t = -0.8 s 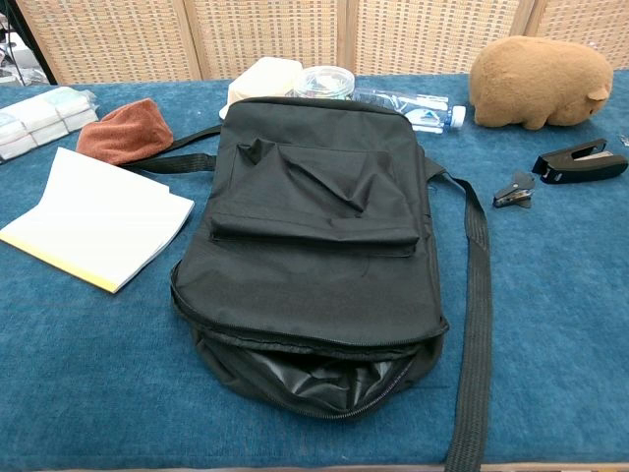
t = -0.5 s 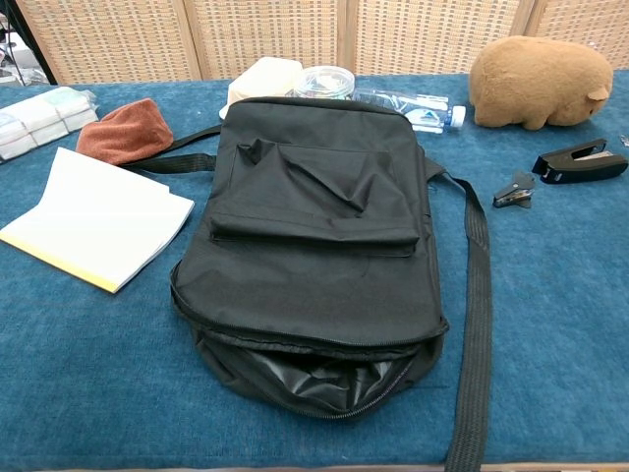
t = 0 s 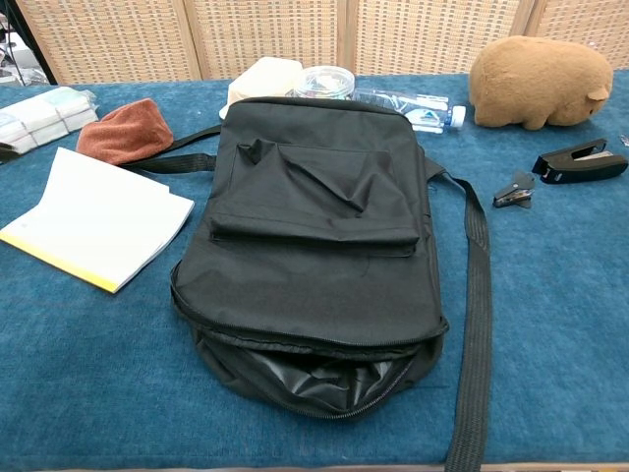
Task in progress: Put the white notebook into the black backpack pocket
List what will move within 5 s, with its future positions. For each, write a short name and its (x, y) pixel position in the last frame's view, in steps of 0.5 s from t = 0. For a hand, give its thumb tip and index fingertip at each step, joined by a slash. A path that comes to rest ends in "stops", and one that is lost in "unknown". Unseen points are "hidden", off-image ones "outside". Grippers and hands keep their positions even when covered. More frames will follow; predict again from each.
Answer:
white notebook with yellow spine: (98, 220) (98, 220) (100, 219) (108, 215) (109, 213) (111, 197) (88, 118) (54, 41) (22, 8) (10, 4) (9, 4)
left robot hand: (0, 246)/(19, 153) (54, 270)/(89, 179) (99, 286)/(147, 201) (102, 269)/(150, 207) (94, 259)/(139, 192) (88, 228)/(103, 207) (63, 128)/(64, 107) (44, 59)/(41, 29) outside outside outside
right robot hand: outside outside outside outside outside outside outside (579, 299)/(506, 165) (461, 367)/(360, 234) (381, 370)/(303, 253) (366, 337)/(308, 268)

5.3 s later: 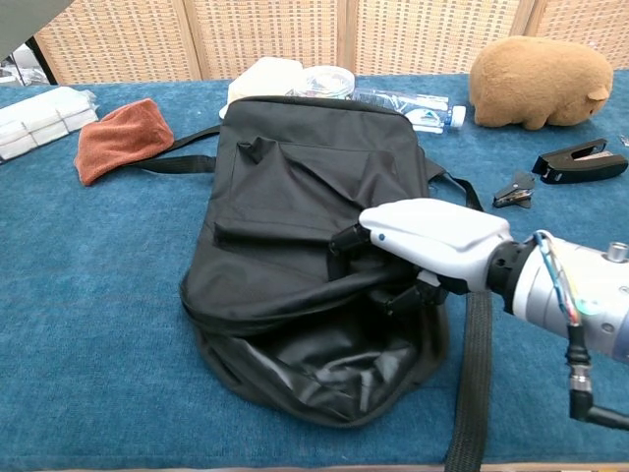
white notebook with yellow spine: (12, 5) (16, 11) (25, 26) (59, 95) (178, 249) (319, 325) (363, 323) (366, 295) (341, 267) stops
black backpack: (317, 260) (343, 269) (350, 261) (349, 256) (350, 254) (352, 255) (356, 260) (358, 265) (349, 262) (343, 272) (340, 275)
left robot hand: outside outside outside outside (84, 244)/(101, 206) (245, 312)/(265, 294) (314, 310)/(325, 308) (326, 292)/(334, 293) (322, 275)/(350, 259) (226, 291)/(316, 233) (52, 204)/(87, 76)
right robot hand: (371, 296)/(336, 283) (408, 251)/(379, 222) (434, 159)/(424, 139) (429, 141)/(423, 125) (433, 133)/(426, 115) (442, 130)/(433, 112) (449, 137)/(439, 117) (453, 145)/(442, 123) (451, 143)/(441, 120) (423, 142)/(390, 109) (420, 127)/(376, 102)

